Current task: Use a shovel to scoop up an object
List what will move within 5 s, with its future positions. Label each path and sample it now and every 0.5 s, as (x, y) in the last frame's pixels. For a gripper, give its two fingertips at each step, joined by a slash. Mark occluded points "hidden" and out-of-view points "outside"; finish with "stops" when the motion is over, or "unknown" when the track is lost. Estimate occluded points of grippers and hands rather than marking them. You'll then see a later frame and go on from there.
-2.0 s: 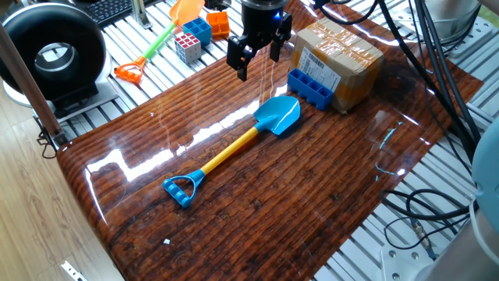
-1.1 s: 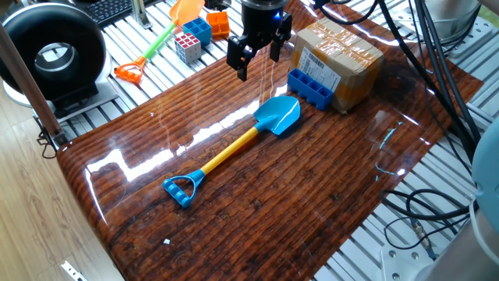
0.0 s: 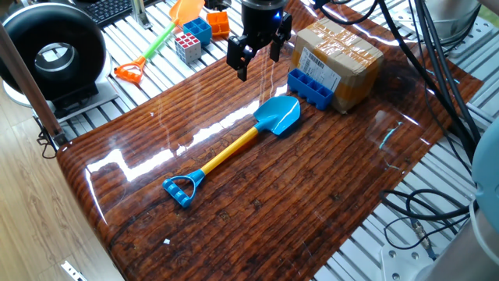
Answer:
gripper: (242, 80)/(271, 63) (256, 76)/(256, 76) (248, 86)/(249, 86) (245, 85)/(246, 85) (240, 77)/(240, 77) (235, 79)/(236, 79) (242, 87)/(244, 82) (249, 91)/(248, 75) (244, 103)/(237, 83) (232, 120)/(221, 100) (230, 129)/(217, 110)

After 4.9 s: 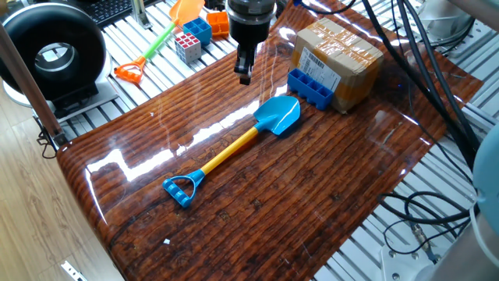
gripper: (230, 123)/(218, 104) (230, 135)/(216, 117) (231, 150)/(217, 132) (231, 159)/(218, 142) (232, 163)/(220, 146) (235, 162)/(224, 148) stops

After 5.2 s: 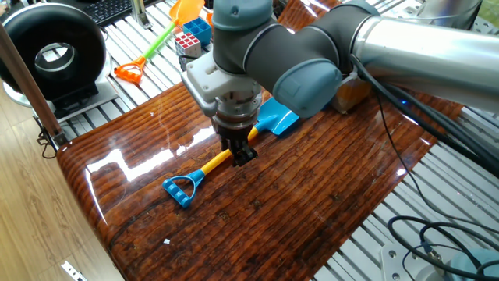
gripper: (237, 175)/(224, 157) (228, 183)/(215, 165) (220, 184)/(207, 165) (220, 179)/(207, 161) (222, 176)/(209, 158) (226, 175)/(212, 157) (232, 173)/(218, 156) (236, 171)/(223, 154) (238, 168)/(225, 151) (242, 164)/(229, 148) (246, 163)/(234, 147)

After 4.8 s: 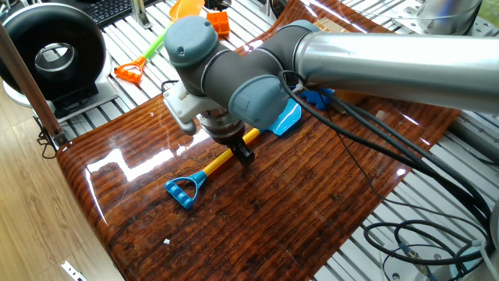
blue toy shovel with yellow shaft: (235, 150) (237, 152) (239, 153) (239, 153) (239, 153) (239, 152) (239, 152) (229, 126) (227, 119) stops
gripper: (245, 163)/(232, 147) (246, 161)/(236, 149) (243, 159)/(239, 153) (240, 156)/(239, 156) (235, 155)/(235, 154) (229, 145)/(229, 145) (231, 132)/(231, 132) (229, 127)/(228, 126) (232, 121)/(232, 121) stops

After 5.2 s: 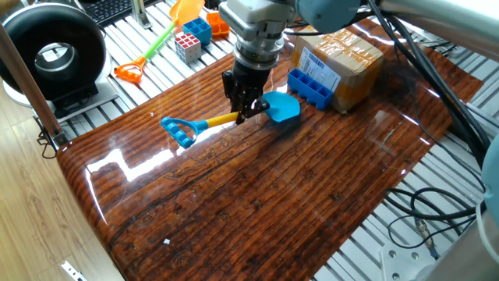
blue toy shovel with yellow shaft: (232, 118) (234, 118) (237, 117) (238, 117) (238, 117) (238, 117) (238, 116) (242, 113) (248, 112) (255, 112) (255, 114)
gripper: (236, 121)/(236, 121) (237, 121)/(236, 121) (239, 121)/(239, 121) (243, 122)/(242, 121) (236, 124)/(235, 123) (235, 122)/(235, 122) (238, 120)/(238, 120) (244, 118)/(243, 117) (249, 116)/(249, 116) (256, 115)/(256, 114) (256, 118)/(256, 118)

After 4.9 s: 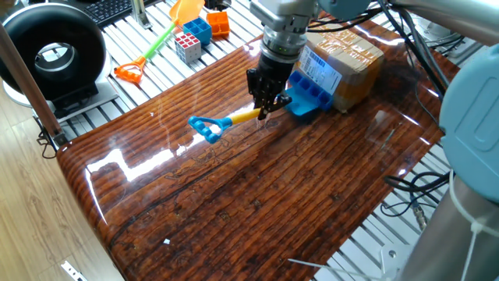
long blue building block: (311, 91) (314, 103) (317, 105) (317, 105) (319, 105) (320, 105) (320, 105) (321, 105) stops
gripper: (258, 117)/(258, 117) (253, 120)/(252, 120) (250, 121)/(250, 121) (252, 122)/(252, 122) (252, 125)/(252, 125) (252, 127)/(252, 126) (253, 127)/(252, 127) (253, 126)/(252, 125) (250, 124)/(250, 124) (251, 122)/(251, 122) (252, 121)/(252, 121)

